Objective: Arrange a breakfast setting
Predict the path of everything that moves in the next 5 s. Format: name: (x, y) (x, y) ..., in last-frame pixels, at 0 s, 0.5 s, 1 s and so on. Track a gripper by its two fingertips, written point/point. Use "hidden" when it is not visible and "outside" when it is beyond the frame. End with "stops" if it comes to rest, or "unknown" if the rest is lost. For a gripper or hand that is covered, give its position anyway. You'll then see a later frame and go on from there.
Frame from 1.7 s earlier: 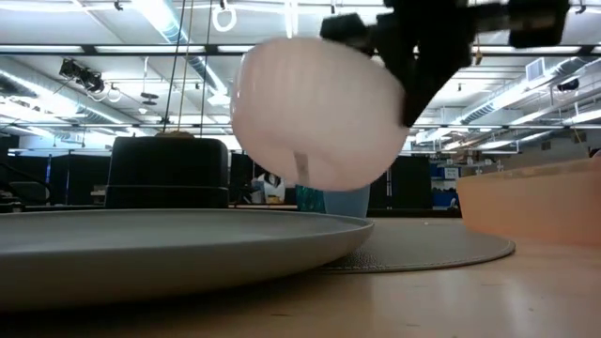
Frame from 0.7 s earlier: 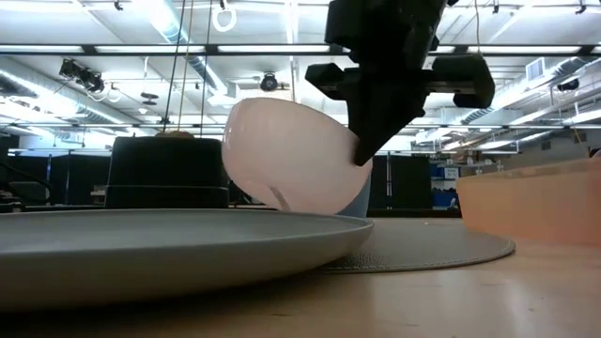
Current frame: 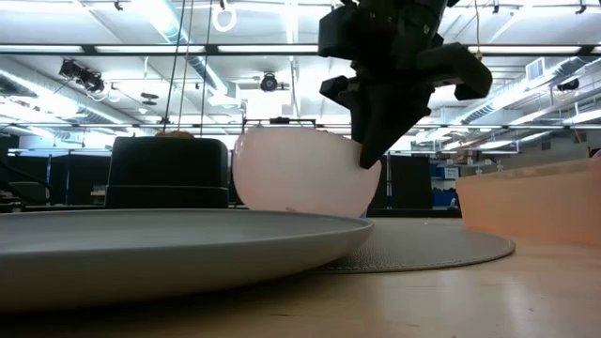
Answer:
pink bowl: (307, 177) (311, 179) (316, 182) stops
robot's right gripper: (365, 166)/(358, 165) (386, 169)/(375, 168) (394, 172)/(385, 171) (394, 173)/(384, 172) (406, 127)/(385, 129) (360, 121)/(351, 123) (357, 154)/(348, 155) (352, 159)/(350, 159) (370, 158)/(369, 158) (364, 162)/(364, 162) (360, 162)/(359, 162)

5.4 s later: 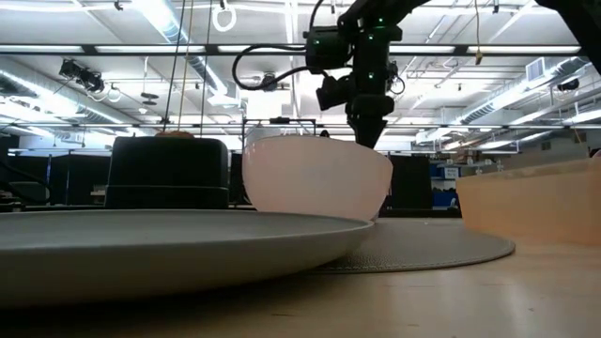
pink bowl: (317, 184) (317, 184) (322, 188) (326, 192) (329, 195) (328, 196) (316, 198) stops
robot's right gripper: (363, 162)/(363, 162) (350, 122)/(349, 124) (320, 148)/(318, 150) (350, 186)/(348, 184) (338, 166)/(336, 166) (417, 167)/(411, 167) (399, 175)/(395, 175) (490, 65)/(484, 71) outside outside outside

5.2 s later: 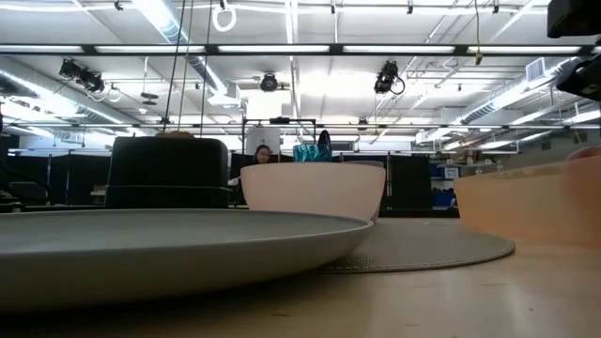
red and yellow apple: (593, 186) hidden hidden hidden hidden (459, 47) (301, 48) (224, 137) (226, 176) (227, 192) (227, 192)
robot's right gripper: outside outside outside outside outside (462, 19)/(462, 19) (309, 22)/(309, 22) (231, 107)/(231, 107) (228, 167)/(228, 167) (222, 162)/(229, 163) (221, 141)/(231, 143)

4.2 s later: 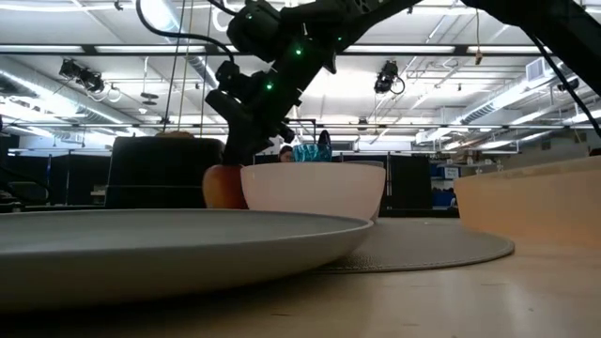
slice of bread: (175, 153) (175, 153) (175, 153) (175, 153) (175, 153) (175, 153) (175, 153) (175, 153) (175, 148) (175, 122) (177, 77)
robot's left gripper: outside outside outside outside (194, 81)/(196, 74) (200, 132)/(203, 131) (181, 134)/(184, 134) (176, 144)/(176, 143) (179, 143)/(179, 143) (182, 108)/(183, 108) (178, 24)/(178, 22)
robot's right gripper: (225, 164)/(228, 165) (221, 158)/(230, 160) (227, 117)/(237, 122) outside/(277, 8) outside outside outside outside outside outside outside

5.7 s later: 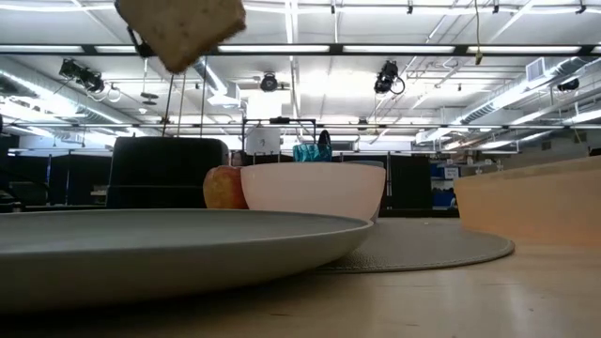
slice of bread: (180, 15) (121, 150) (90, 208) (83, 238) (83, 238) (83, 238) (83, 238) (92, 238) stops
orange-brown printed packet: hidden hidden hidden hidden hidden hidden hidden hidden hidden (66, 5) (101, 21)
robot's left gripper: outside (130, 99)/(128, 93) (131, 174)/(120, 151) (116, 71)/(110, 28) outside outside outside outside outside outside outside
robot's right gripper: outside outside outside outside outside outside outside outside/(98, 6) outside outside outside

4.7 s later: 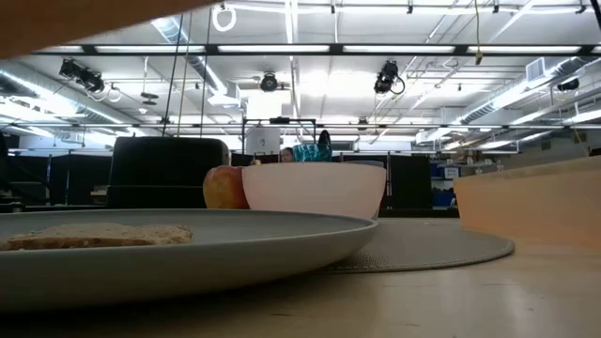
orange-brown printed packet: (66, 5) (111, 18) (135, 10) (160, 2) hidden hidden hidden hidden hidden hidden hidden

